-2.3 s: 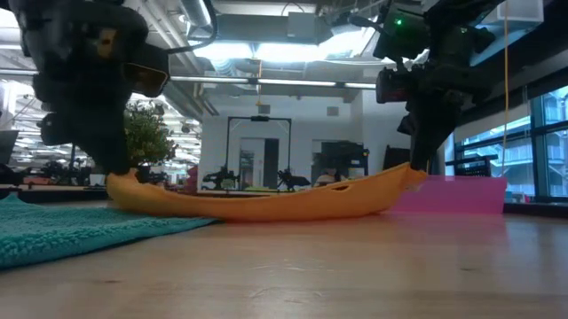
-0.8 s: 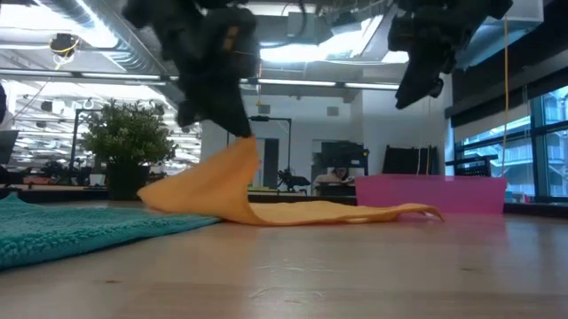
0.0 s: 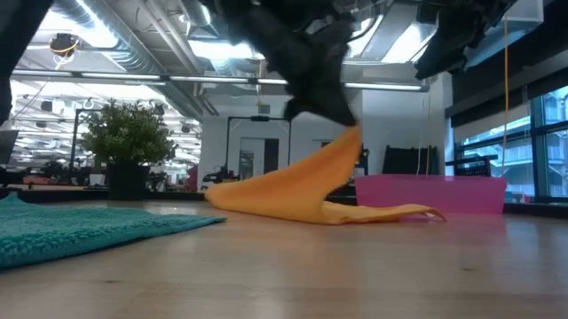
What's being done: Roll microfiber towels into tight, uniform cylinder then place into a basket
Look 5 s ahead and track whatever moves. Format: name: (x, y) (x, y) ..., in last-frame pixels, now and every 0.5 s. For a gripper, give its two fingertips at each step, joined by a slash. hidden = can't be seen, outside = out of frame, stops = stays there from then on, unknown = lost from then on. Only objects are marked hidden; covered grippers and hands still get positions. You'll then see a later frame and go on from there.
orange microfiber towel: (315, 191) (342, 191) (345, 192) (347, 196) (344, 207) (344, 207) (344, 207) (332, 209) (338, 211) (348, 212) (348, 212)
robot's left gripper: (358, 121)/(358, 121) (403, 125)/(403, 125) (405, 137)/(405, 137) (413, 133)/(413, 133) (413, 127)/(418, 125) (288, 182)/(292, 182) (265, 201)/(267, 203) (251, 222)/(253, 222) (288, 219)/(290, 219) (293, 194)/(295, 194) (295, 182)/(297, 181)
robot's right gripper: (421, 67)/(419, 78) (432, 67)/(429, 78) (432, 67)/(430, 78) (432, 67)/(430, 78) (432, 67)/(430, 78) (447, 79)/(442, 93) (446, 151)/(440, 165) (455, 202)/(451, 209) (440, 206)/(438, 210) (464, 164)/(456, 172) (464, 194)/(452, 195)

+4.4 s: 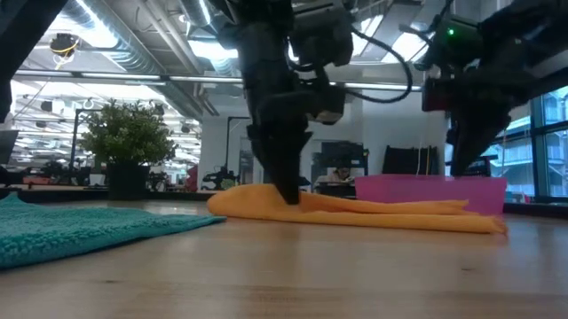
orange microfiber towel: (348, 212) (348, 212) (348, 212) (348, 212) (348, 212) (349, 213) (349, 213) (350, 213) (350, 212) (351, 212) (380, 210)
robot's left gripper: (289, 199)/(291, 199) (294, 182)/(297, 182) (294, 182)/(297, 181) (294, 182)/(297, 181) (294, 182)/(297, 181) (294, 182)/(297, 181) (293, 182)/(296, 181) (293, 182)/(296, 181) (293, 182)/(296, 181) (293, 182)/(296, 181) (288, 183)/(291, 182)
robot's right gripper: (459, 167)/(454, 174) (466, 192)/(454, 193) (463, 204)/(453, 204) (466, 215)/(456, 214) (471, 216)/(471, 216) (466, 213)/(463, 215) (464, 211)/(460, 215) (457, 199)/(457, 200) (457, 196)/(455, 202) (458, 193)/(458, 194) (502, 179)/(502, 179)

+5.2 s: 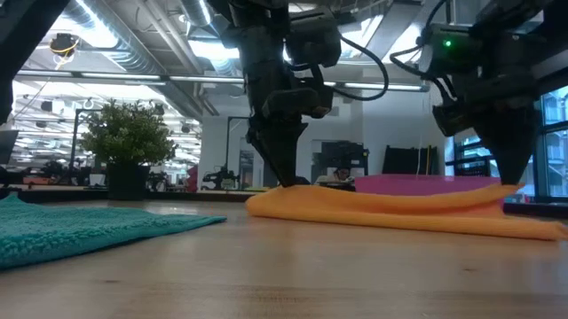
orange microfiber towel: (398, 211) (398, 211) (398, 211) (398, 212) (399, 211) (400, 211) (401, 211) (404, 208) (405, 204) (408, 200) (415, 196)
robot's left gripper: (286, 183)/(289, 183) (283, 165)/(286, 161) (276, 167)/(281, 161) (277, 189)/(283, 184) (280, 192)/(286, 186) (312, 177)/(317, 170) (308, 182)/(308, 181) (334, 155)/(334, 155) (345, 135)/(345, 135) (326, 150)/(326, 150) (332, 146)/(332, 146)
robot's right gripper: (512, 188)/(512, 188) (511, 189)/(511, 189) (505, 189)/(505, 189) (504, 189)/(504, 189) (503, 189)/(504, 189) (501, 190)/(501, 190) (501, 190)/(501, 190) (500, 190)/(500, 190) (495, 190)/(495, 190) (481, 141)/(481, 141) (508, 126)/(508, 126)

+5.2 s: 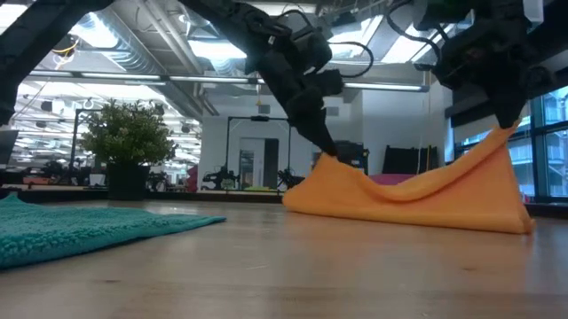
orange microfiber towel: (415, 198) (411, 202) (393, 205) (395, 209) (392, 212) (375, 212) (372, 212) (368, 213) stops
robot's left gripper: (334, 151)/(334, 151) (336, 159)/(336, 159) (330, 161)/(330, 161) (320, 163)/(321, 163) (289, 206)/(290, 205) (256, 218)/(256, 216) (268, 206)/(268, 205) (260, 147)/(260, 146) (256, 121)/(257, 120) stops
robot's right gripper: (512, 128)/(512, 128) (519, 151)/(520, 151) (500, 151)/(514, 154) (473, 145)/(494, 153) (449, 174)/(465, 192) (492, 215)/(501, 227) (474, 203)/(476, 213) (461, 136)/(443, 155) (493, 177)/(466, 189) (498, 229)/(476, 226) (491, 237)/(482, 235)

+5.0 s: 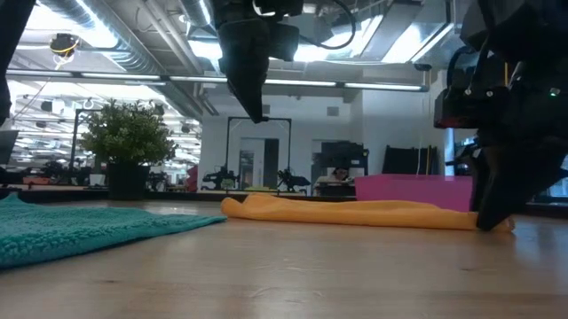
orange microfiber towel: (366, 214) (363, 204) (359, 194) (328, 187) (309, 183) (299, 180) (288, 178) (276, 179) (265, 181) (261, 185) (261, 191)
robot's left gripper: (257, 121)/(258, 120) (257, 121)/(257, 120) (257, 121)/(257, 120) (257, 121)/(257, 120) (234, 102)/(234, 101) (200, 141)/(201, 141) (183, 202)/(183, 202) (192, 212)/(193, 211) stops
robot's right gripper: (491, 237)/(482, 235) (471, 199)/(470, 199) (382, 155)/(382, 155) (323, 156)/(323, 156) (280, 131)/(280, 131) (302, 140)/(301, 140) (295, 131)/(295, 131) (266, 118)/(266, 117) (248, 125)/(248, 125) (237, 140)/(236, 140) (238, 139)/(232, 136)

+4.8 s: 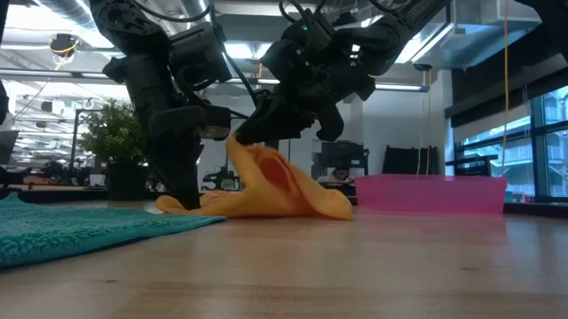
orange microfiber towel: (260, 188) (262, 196) (264, 203) (264, 203) (264, 203) (255, 201) (248, 197) stops
robot's right gripper: (238, 139)/(234, 137) (247, 132)/(239, 129) (316, 179)/(305, 180) (314, 191)/(303, 192) (328, 214)/(318, 214) (314, 216)/(310, 211) (286, 185)/(284, 179) (276, 164)/(277, 160) (311, 152)/(308, 153) (302, 186)/(298, 184) (292, 172)/(291, 168)

